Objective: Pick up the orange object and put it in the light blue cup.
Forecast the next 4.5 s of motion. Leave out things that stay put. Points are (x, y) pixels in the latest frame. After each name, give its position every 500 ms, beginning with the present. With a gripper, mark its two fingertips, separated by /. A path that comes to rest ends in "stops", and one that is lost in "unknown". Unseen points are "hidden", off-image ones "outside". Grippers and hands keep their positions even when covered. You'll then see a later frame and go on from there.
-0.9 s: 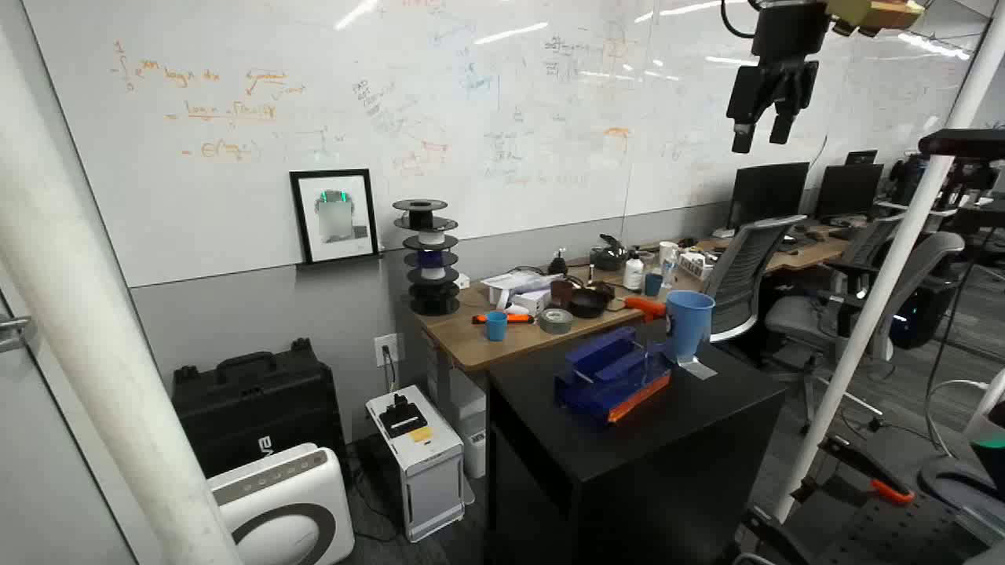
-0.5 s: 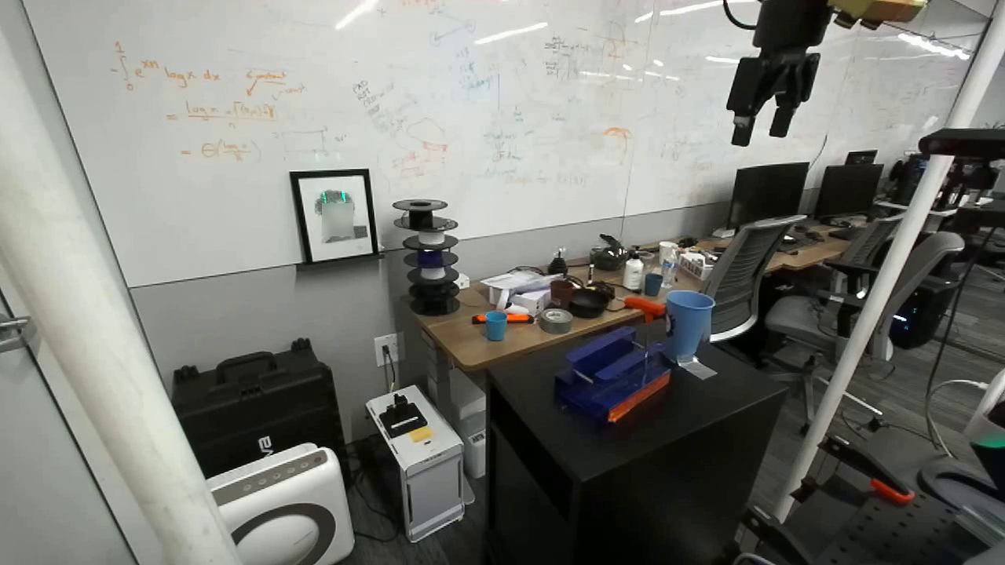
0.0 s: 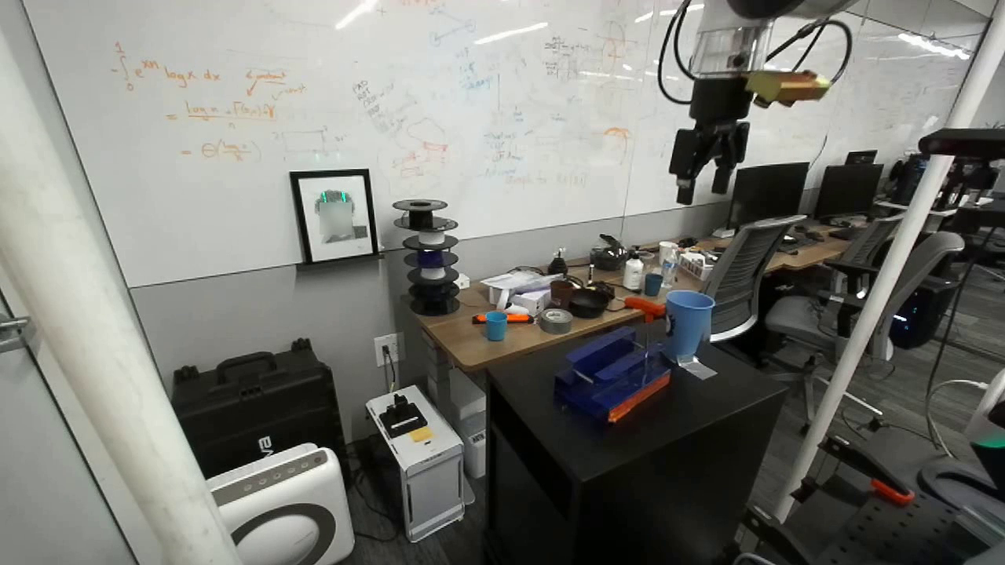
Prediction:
orange T-handle hex key: (645, 325) (645, 325) (645, 325) (643, 321) (641, 316) (647, 266) (694, 224) (690, 249) (677, 285) (671, 304)
gripper: (719, 193)/(687, 204) (685, 260)/(655, 273) (675, 294)/(649, 310) (654, 305)/(638, 316) (639, 300)/(633, 304) (646, 247)/(639, 249) (698, 199)/(691, 202) (696, 227)/(689, 230) (694, 255)/(678, 262) unknown

